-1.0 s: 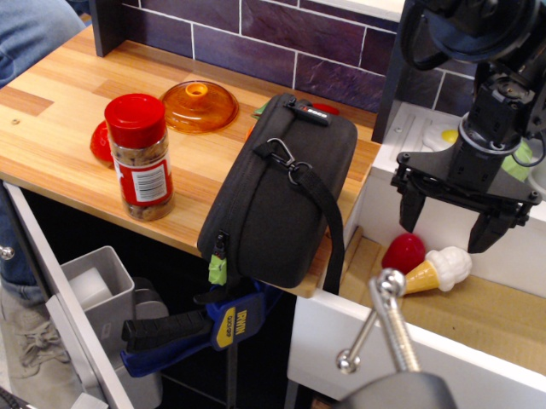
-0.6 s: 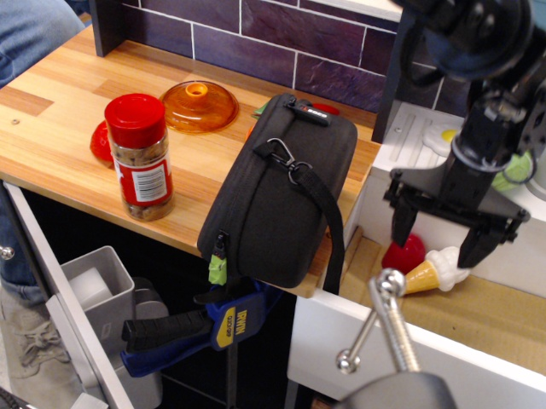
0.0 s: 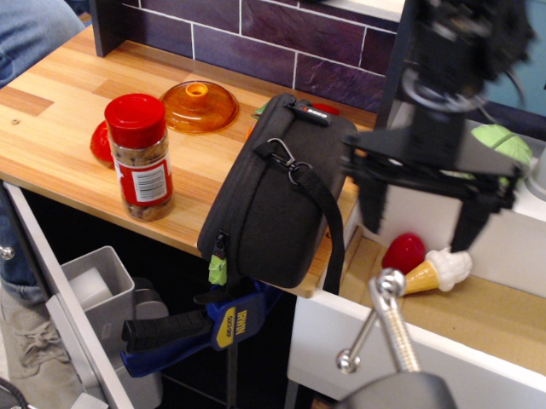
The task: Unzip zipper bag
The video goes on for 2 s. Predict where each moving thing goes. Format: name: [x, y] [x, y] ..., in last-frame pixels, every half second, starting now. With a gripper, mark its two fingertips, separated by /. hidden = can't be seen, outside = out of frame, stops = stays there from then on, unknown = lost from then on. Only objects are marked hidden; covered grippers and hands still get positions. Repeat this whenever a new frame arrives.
black robot gripper: [373, 233]/[456, 251] [228, 255]/[319, 286] [172, 260]/[245, 295] [156, 270]/[221, 304] [176, 271]/[228, 296]

